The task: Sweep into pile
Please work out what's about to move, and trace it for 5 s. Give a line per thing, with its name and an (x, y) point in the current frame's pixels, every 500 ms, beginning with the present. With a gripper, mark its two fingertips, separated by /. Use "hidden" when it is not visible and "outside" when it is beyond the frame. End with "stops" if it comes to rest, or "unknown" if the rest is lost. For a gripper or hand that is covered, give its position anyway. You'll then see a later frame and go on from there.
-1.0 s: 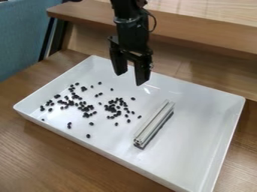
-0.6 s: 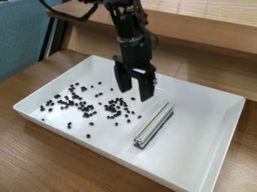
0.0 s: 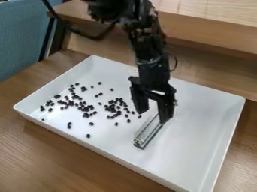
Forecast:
silver aluminum bar: (154, 123) (154, 124) (154, 124) (153, 124) (140, 119) (122, 112) (105, 106) (86, 104) (73, 102) (71, 101) (69, 100)
black beans: (90, 105) (90, 105) (90, 105) (90, 105) (87, 105) (83, 104) (80, 103) (72, 100) (68, 99) stops
black robot gripper: (143, 111)/(166, 121) (143, 118)/(167, 129) (146, 121)/(164, 131) (148, 125)/(162, 132) (135, 121)/(147, 127) (117, 115)/(129, 121) (100, 109)/(112, 114) (81, 105)/(93, 110) (69, 101)/(82, 106) (67, 97)/(83, 102) (65, 93)/(84, 97)

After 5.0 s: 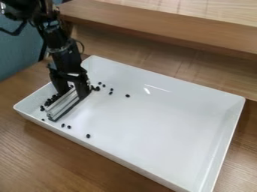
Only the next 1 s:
black robot gripper: (65, 93)/(84, 97) (73, 83)/(95, 88) (101, 80)/(122, 87)

